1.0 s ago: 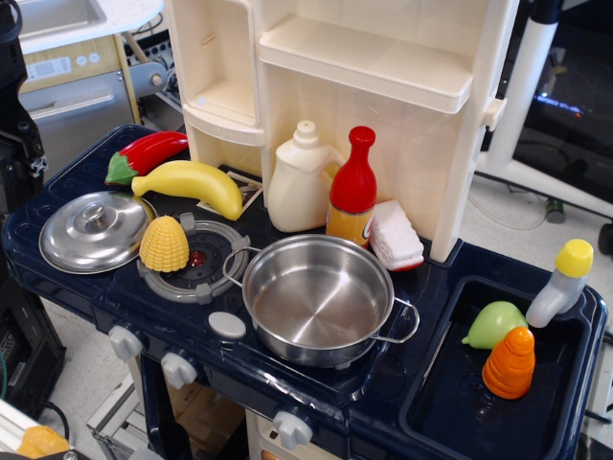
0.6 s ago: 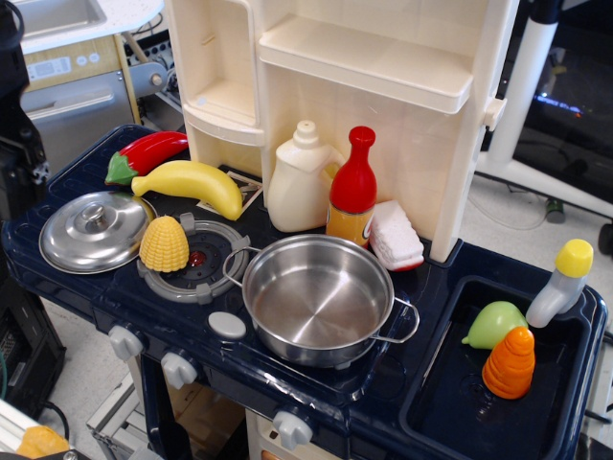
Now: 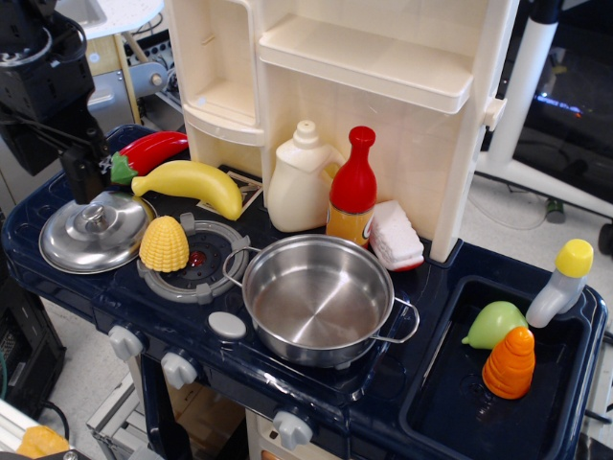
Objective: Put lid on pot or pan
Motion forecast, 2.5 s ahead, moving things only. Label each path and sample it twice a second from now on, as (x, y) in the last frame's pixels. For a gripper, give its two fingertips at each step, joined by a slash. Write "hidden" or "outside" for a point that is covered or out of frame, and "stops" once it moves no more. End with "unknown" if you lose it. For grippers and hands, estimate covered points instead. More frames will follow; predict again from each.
silver pot lid: (98, 231) (98, 231) (98, 231) (95, 235) (95, 220) (100, 175)
black robot gripper: (87, 201)/(35, 172) (107, 221)/(57, 192) (112, 237)/(66, 210) (99, 237)/(75, 223) (96, 218)/(84, 212) (105, 172)/(91, 166)

